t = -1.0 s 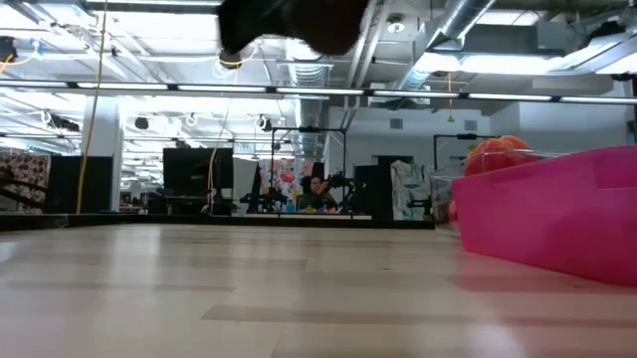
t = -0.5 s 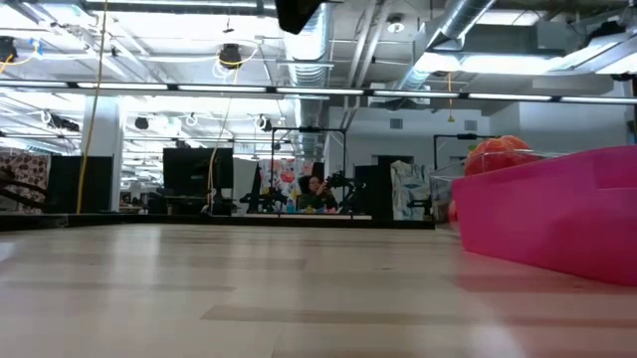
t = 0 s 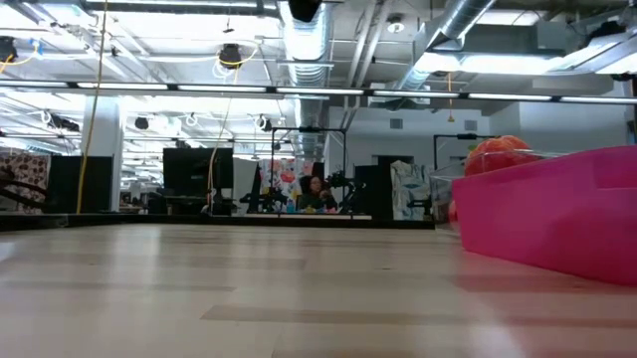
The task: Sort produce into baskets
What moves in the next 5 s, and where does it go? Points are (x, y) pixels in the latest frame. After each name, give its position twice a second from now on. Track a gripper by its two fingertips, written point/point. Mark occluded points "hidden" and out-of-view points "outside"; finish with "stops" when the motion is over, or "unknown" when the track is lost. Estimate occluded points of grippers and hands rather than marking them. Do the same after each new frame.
robot's left gripper: outside outside outside outside outside outside (177, 54)/(171, 41) (162, 91)/(157, 81) (162, 104)/(158, 97) stops
robot's right gripper: outside outside outside outside (500, 41)/(457, 61) (608, 61)/(561, 90) outside outside outside (618, 5)/(567, 49) (541, 16)/(525, 32)

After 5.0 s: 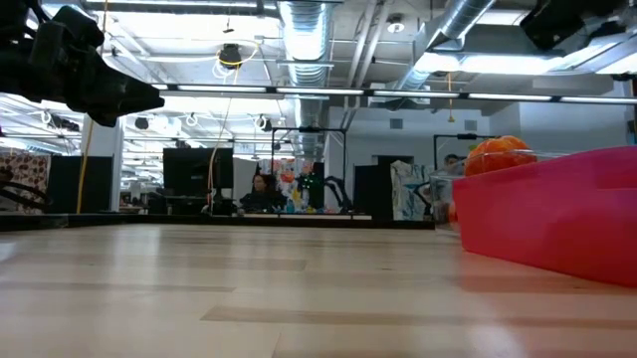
robot's left gripper: (162, 103)/(158, 96) (163, 103)/(159, 98) (163, 104)/(160, 100) (164, 104)/(161, 101) (164, 104)/(161, 101) (164, 104)/(161, 101) (164, 104)/(161, 102) (165, 90)/(158, 86) (165, 80)/(157, 75) stops
robot's right gripper: (541, 16)/(525, 32) (521, 44)/(519, 46) (532, 57)/(529, 59) (517, 78)/(515, 80) (501, 91)/(499, 93) (500, 94)/(497, 96) stops

